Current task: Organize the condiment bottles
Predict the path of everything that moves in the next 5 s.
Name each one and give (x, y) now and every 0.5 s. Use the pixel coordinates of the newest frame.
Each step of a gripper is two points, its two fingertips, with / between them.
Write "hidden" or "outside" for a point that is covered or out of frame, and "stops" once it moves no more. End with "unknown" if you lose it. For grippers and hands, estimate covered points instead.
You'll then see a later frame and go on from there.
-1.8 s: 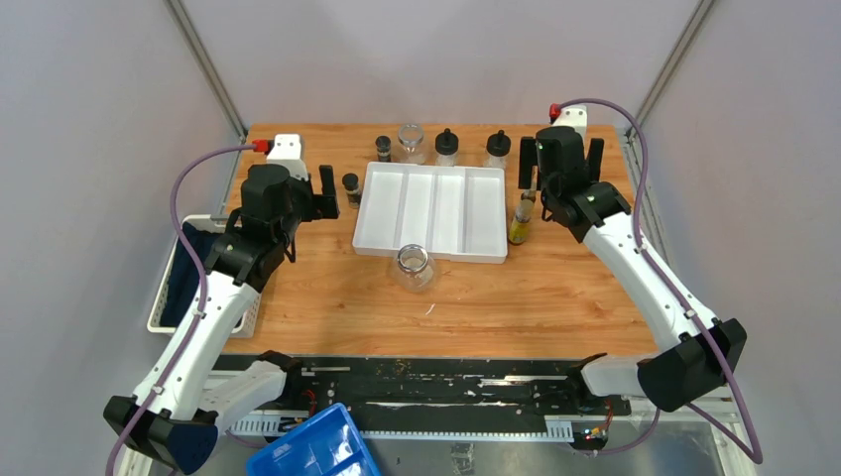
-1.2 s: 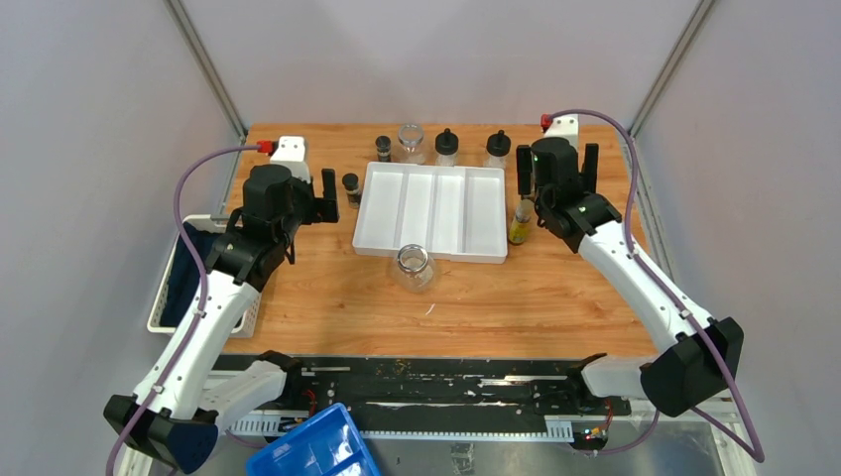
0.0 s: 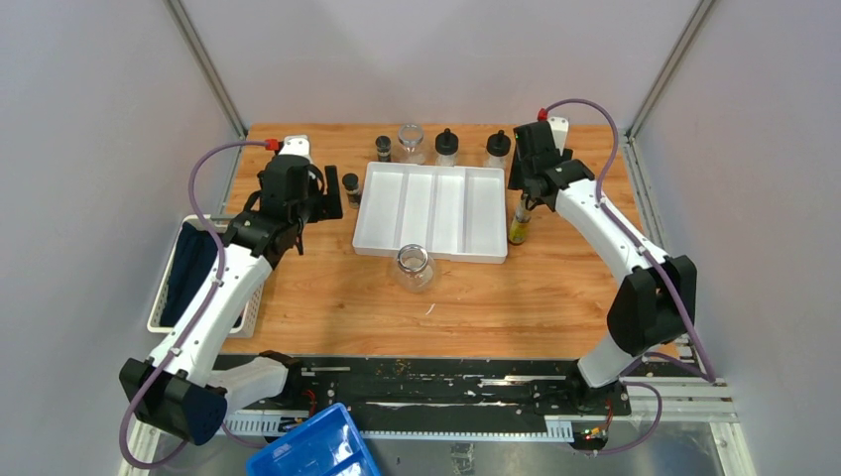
yellow-labelled sauce bottle: (528, 205) (528, 205) (528, 205) (529, 205) (529, 205) (532, 202) (530, 181) (520, 163) (496, 165) (487, 177) (483, 182)
robot's right gripper: (523, 180)/(551, 185) (525, 182)/(545, 187) (525, 187)/(542, 191) (528, 187)/(538, 189) (529, 187)/(538, 189) (531, 184)/(541, 186) (532, 165)/(542, 167) (523, 146)/(533, 147) (495, 149)/(505, 148) (483, 164)/(492, 163) (480, 166)/(489, 164)

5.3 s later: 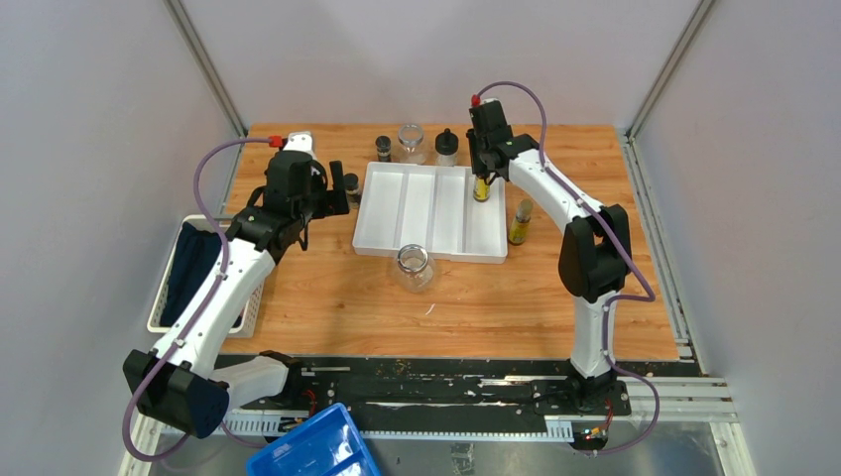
yellow-labelled sauce bottle: (520, 224) (520, 224) (520, 224) (520, 224) (520, 224) (520, 224) (521, 224) (522, 224) (522, 216) (515, 211) (504, 212)
robot's left gripper: (302, 199)/(343, 195) (304, 201)/(345, 196) (305, 203)/(346, 198) (308, 206)/(349, 202) (325, 211)/(363, 208) (335, 209)/(373, 207) (336, 210)/(374, 208) stops
robot's right gripper: (479, 165)/(488, 164) (479, 164)/(488, 163) (477, 166)/(495, 165) (478, 164)/(504, 161) (514, 173)/(544, 171) (521, 200)/(550, 200) (515, 206)/(540, 205) (521, 204)/(532, 205) (520, 204)/(530, 204) (520, 187)/(531, 187) (506, 194)/(517, 193)

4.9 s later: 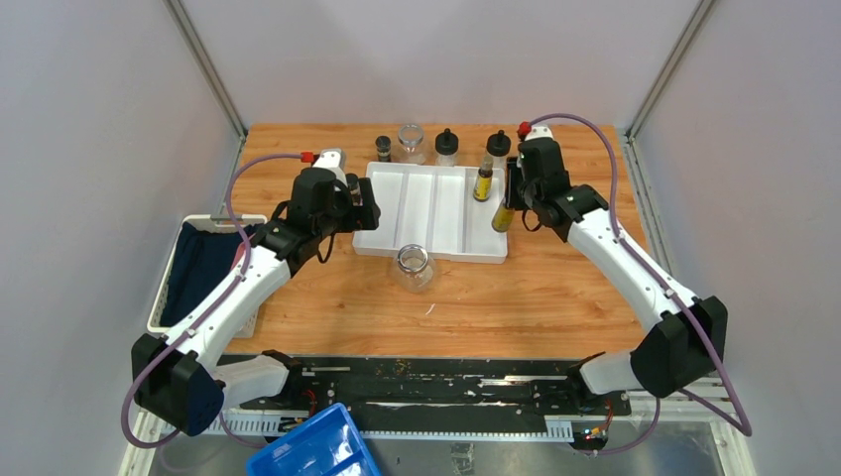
yellow-labelled sauce bottle: (506, 210) (492, 212) (485, 209) stops
robot's left gripper: (341, 212)/(379, 210) (340, 211)/(378, 210) (340, 211)/(378, 209) (341, 212)/(379, 210) (342, 211)/(380, 209) (343, 212)/(380, 210) (342, 212)/(380, 210) (342, 206)/(380, 205) (363, 171)/(400, 174) (389, 146)/(423, 155) (397, 133)/(430, 142)
robot's right gripper: (509, 193)/(519, 192) (493, 195)/(503, 193) (482, 192)/(492, 190) (482, 193)/(492, 192) (481, 192)/(492, 190) (472, 192)/(500, 187) (475, 185)/(503, 180) (474, 159)/(505, 154) (475, 141)/(506, 136) (484, 136)/(515, 132) (481, 133)/(513, 129)

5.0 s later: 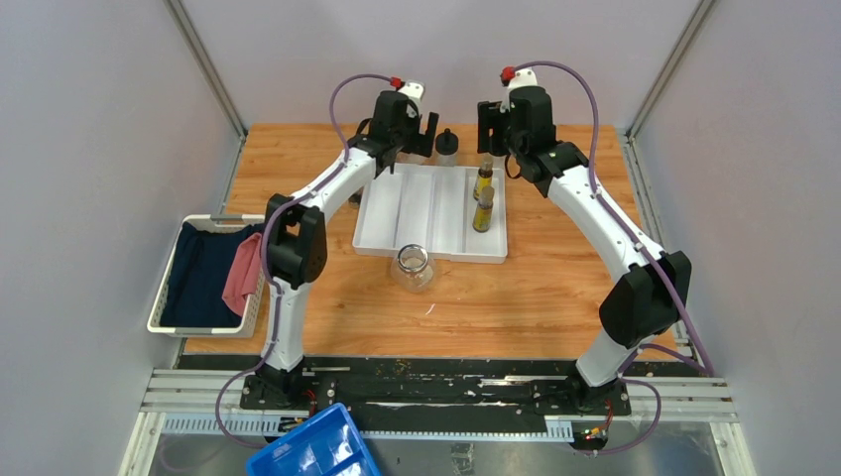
robot's left gripper: (397, 133)/(430, 141) (392, 127)/(423, 130) (397, 122)/(428, 125) (400, 126)/(431, 128) (411, 120)/(442, 125) (428, 126)/(458, 135) (438, 131)/(468, 142) (439, 139)/(469, 146) stops

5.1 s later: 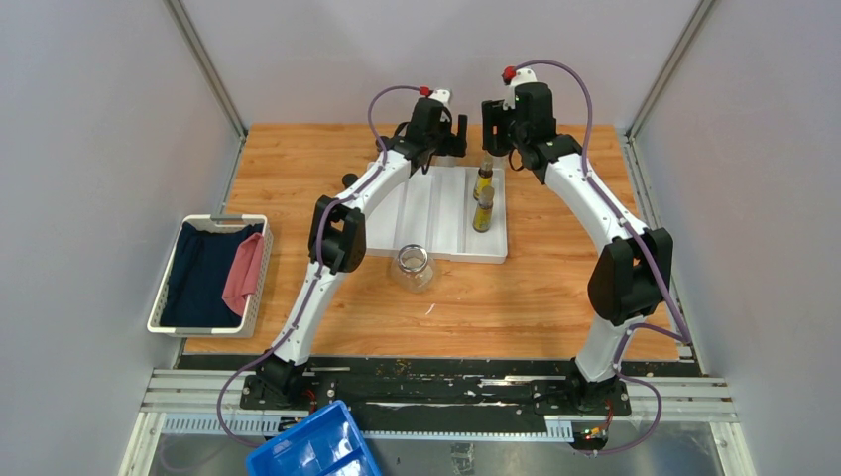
clear bottle with black nozzle cap: (447, 149) (447, 149) (447, 149) (447, 149) (447, 148) (447, 146) (446, 142) (444, 135) (437, 126) hidden hidden
robot's left gripper: (436, 142)/(466, 145) (440, 142)/(461, 143) (440, 141)/(460, 143) (441, 140)/(460, 143) (441, 138)/(460, 141) (442, 135)/(460, 139) (441, 125)/(460, 129) (439, 120)/(459, 124) (430, 107)/(451, 111) (408, 126)/(430, 129) (385, 143)/(407, 143)

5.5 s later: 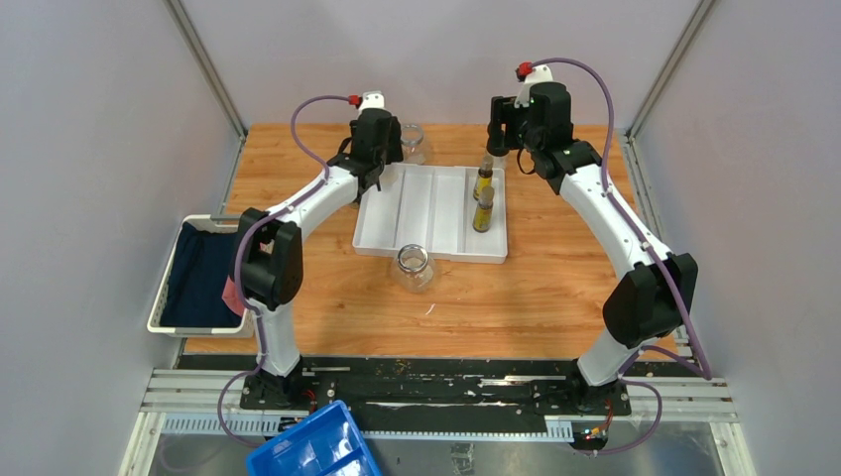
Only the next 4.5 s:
clear bottle with black nozzle cap: hidden hidden hidden (434, 172) (443, 175) stops
robot's left gripper: (373, 147)/(394, 144) (378, 147)/(399, 144) (406, 151)/(427, 153) (424, 152)/(444, 158) (439, 155)/(457, 163) (447, 156)/(464, 164) stops
robot's right gripper: (489, 128)/(519, 124) (489, 128)/(519, 124) (489, 132)/(518, 128) (492, 133)/(523, 130) (508, 127)/(538, 127) stops

